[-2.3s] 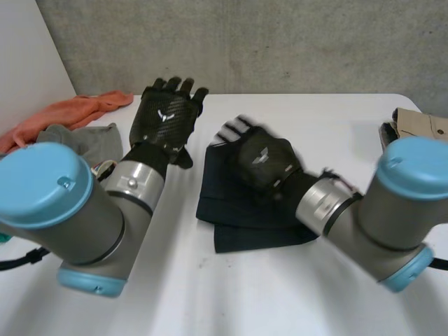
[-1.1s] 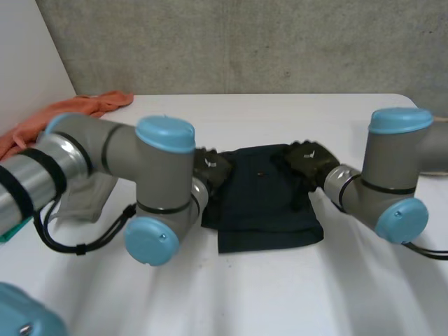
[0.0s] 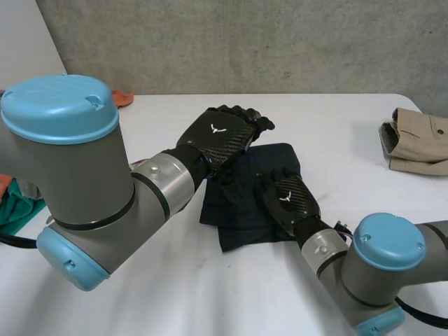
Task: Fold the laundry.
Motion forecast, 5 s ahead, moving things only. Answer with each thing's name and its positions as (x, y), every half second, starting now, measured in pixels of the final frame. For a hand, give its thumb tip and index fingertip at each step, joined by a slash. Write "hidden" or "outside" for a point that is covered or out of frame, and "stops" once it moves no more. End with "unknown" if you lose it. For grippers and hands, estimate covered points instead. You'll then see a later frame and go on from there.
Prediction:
dark navy garment: (255, 196) (298, 132) (394, 91) (427, 134) (428, 141) stops
orange towel: (56, 125) (56, 125) (56, 125) (56, 125) (56, 125) (56, 125) (56, 125) (124, 167) (216, 224) stops
left robot hand: (236, 198)/(272, 127) (237, 190)/(272, 116) (249, 189)/(285, 112) (263, 205)/(306, 127) (261, 190)/(303, 107) (195, 165)/(225, 96) (91, 145)/(102, 105) (146, 155)/(161, 108) (247, 185)/(274, 114) (123, 223)/(137, 159) (165, 222)/(174, 190)
right robot hand: (280, 228)/(258, 183) (324, 152)/(309, 120) (395, 70)/(384, 32) outside outside outside (299, 225)/(265, 165) (318, 212)/(291, 151) (338, 200)/(317, 138) (302, 217)/(262, 159) (295, 235)/(258, 183)

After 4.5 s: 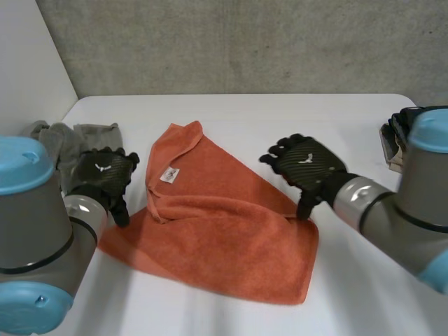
orange towel: (216, 224) (216, 224) (203, 223) (171, 192) (189, 203) (204, 195) (225, 205) (247, 213) (254, 213) (252, 213) (254, 208)
left robot hand: (123, 223)/(137, 159) (165, 222)/(174, 190) (151, 150)/(160, 129) (148, 104)/(158, 81) (176, 124)/(186, 94) (169, 140)/(180, 112) (234, 216)/(247, 176) (215, 224)/(235, 161) (170, 195)/(188, 144) (162, 190)/(173, 167) (148, 184)/(157, 162)
right robot hand: (302, 217)/(262, 159) (295, 235)/(258, 183) (318, 221)/(300, 160) (251, 245)/(242, 223) (298, 200)/(283, 152) (281, 186)/(272, 158) (287, 167)/(276, 146) (326, 178)/(306, 131) (330, 230)/(305, 167) (312, 274)/(286, 214) (324, 235)/(301, 174)

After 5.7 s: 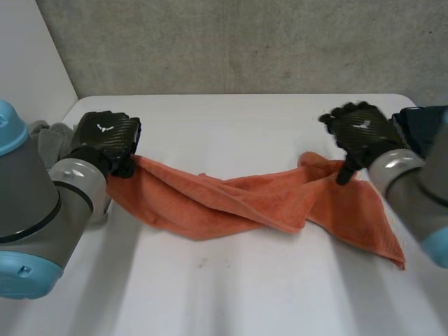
orange towel: (255, 202) (253, 203) (252, 183) (270, 179) (273, 94) (265, 168) (265, 135) (266, 103) (266, 70) (259, 136) (261, 184)
left robot hand: (127, 174)/(134, 154) (130, 178)/(137, 158) (124, 157)/(131, 136) (138, 144)/(148, 120) (140, 100)/(148, 76) (142, 165)/(151, 142) (131, 119)/(139, 96) (120, 74)/(127, 50) (109, 28)/(115, 3) (125, 141)/(132, 120) (140, 197)/(148, 178)
right robot hand: (341, 181)/(321, 119) (361, 258)/(337, 208) (391, 181)/(374, 158) (405, 153)/(382, 134) (371, 119)/(351, 92) (362, 198)/(351, 152) (385, 143)/(375, 104) (409, 87)/(399, 55) (433, 32)/(423, 7) (407, 147)/(387, 124) (392, 206)/(370, 184)

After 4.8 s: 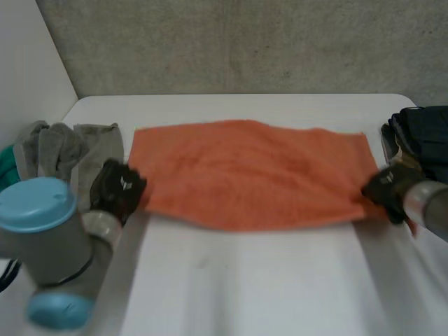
orange towel: (255, 175) (269, 197) (270, 191) (272, 189) (277, 194) (258, 197) (238, 196) (240, 198) (243, 201) stops
left robot hand: (134, 209)/(143, 190) (147, 180)/(156, 159) (164, 174)/(177, 141) (168, 179)/(183, 128) (149, 175)/(165, 110) (136, 171)/(151, 102) (156, 186)/(175, 120) (197, 207)/(220, 146) (217, 213)/(239, 150) (238, 218)/(258, 155) (227, 207)/(254, 138)
right robot hand: (392, 217)/(366, 195) (392, 189)/(376, 169) (390, 196)/(370, 153) (408, 207)/(389, 169) (395, 174)/(379, 147) (303, 177)/(270, 138) (265, 211)/(229, 171) (314, 214)/(299, 187) (301, 206)/(287, 163) (288, 199)/(274, 139) (277, 222)/(254, 161)

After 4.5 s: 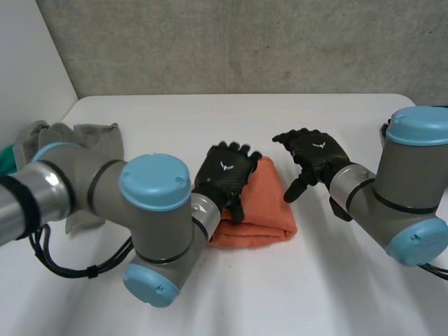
orange towel: (245, 204) (243, 204) (240, 202) (238, 197) (277, 147) (382, 110) (434, 111) (434, 118) (434, 124) stops
gray towel: (72, 168) (72, 168) (72, 168) (72, 168) (72, 168) (72, 168) (72, 168) (72, 168) (73, 168) (79, 156) (180, 174)
left robot hand: (238, 218)/(258, 155) (227, 207)/(254, 138) (219, 198)/(251, 124) (222, 200)/(255, 127) (223, 187)/(257, 111) (240, 187)/(283, 107) (206, 170)/(240, 89) (132, 132)/(140, 51) (62, 126)/(58, 61) (53, 126)/(64, 96) (192, 145)/(212, 88)
right robot hand: (288, 199)/(274, 139) (277, 222)/(254, 161) (265, 239)/(237, 181) (252, 230)/(232, 191) (294, 161)/(277, 123) outside outside outside (366, 130)/(354, 53) (311, 220)/(278, 159) (341, 204)/(321, 143)

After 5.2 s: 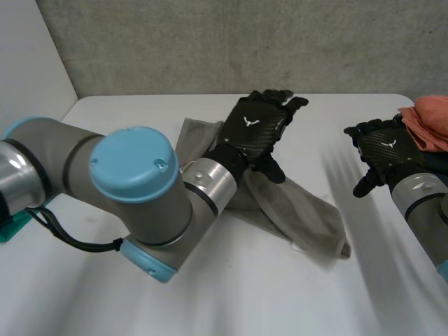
gray towel: (245, 192) (242, 195) (240, 195) (232, 173) (227, 159) (232, 185) (233, 181) (246, 160) (267, 144) (265, 153) (270, 170)
left robot hand: (279, 179)/(305, 102) (186, 201)/(210, 143) (157, 210)/(171, 181) (139, 167)/(151, 141) (124, 124)/(136, 94) (136, 129)/(148, 101) (129, 136)/(142, 108) (128, 124)/(141, 98) (150, 123)/(162, 101) (148, 165)/(159, 143) (146, 181)/(159, 158)
right robot hand: (358, 193)/(346, 131) (319, 246)/(287, 183) (284, 234)/(257, 187) (297, 176)/(282, 148) (354, 143)/(337, 104) (331, 199)/(307, 155) (332, 201)/(310, 179) (390, 128)/(371, 100) (376, 129)/(362, 105) (359, 186)/(343, 164) (351, 194)/(334, 175)

